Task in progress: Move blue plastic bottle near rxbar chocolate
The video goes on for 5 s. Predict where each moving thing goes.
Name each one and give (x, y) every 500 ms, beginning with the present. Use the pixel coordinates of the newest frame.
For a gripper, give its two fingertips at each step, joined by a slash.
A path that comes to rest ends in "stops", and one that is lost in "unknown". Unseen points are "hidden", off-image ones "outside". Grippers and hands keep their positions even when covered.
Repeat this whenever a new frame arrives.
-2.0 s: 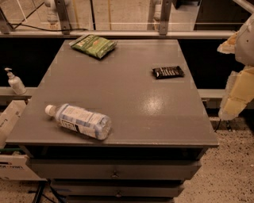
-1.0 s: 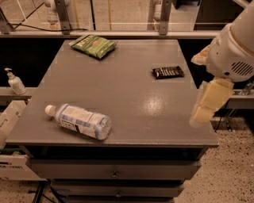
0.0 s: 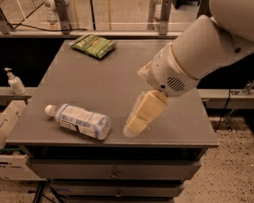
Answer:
blue plastic bottle: (80, 121) (80, 121) (80, 121) (80, 121) (80, 121) (80, 121) (80, 121) (92, 118) (108, 115) (131, 110) (146, 104)
robot gripper: (129, 134)/(139, 73) (111, 138)/(126, 75) (107, 148)/(124, 84) (99, 161)/(120, 98) (89, 162)/(113, 102) (83, 154)/(107, 106) (86, 140)/(100, 115) (96, 134)/(110, 112) (111, 132)/(125, 110) (132, 128)/(149, 110) (145, 124)/(164, 109)

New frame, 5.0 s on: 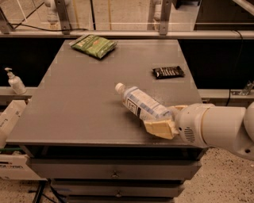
blue plastic bottle: (146, 104) (149, 105) (158, 98) (170, 88) (175, 82) (174, 80) (174, 80) (173, 80) (173, 80) (173, 81) (174, 82)
robot gripper: (145, 124)/(164, 109) (148, 123)/(165, 108) (157, 115)/(174, 101) (169, 104)/(185, 90) (175, 98)/(190, 84) (174, 96)/(189, 83) (174, 96)/(189, 82) (173, 95)/(188, 82) (173, 95)/(188, 82) (173, 98)/(190, 81) (173, 107)/(197, 78)

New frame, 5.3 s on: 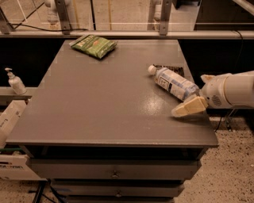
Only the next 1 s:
robot gripper: (173, 113)/(202, 77) (179, 112)/(208, 77) (192, 109)/(223, 78)

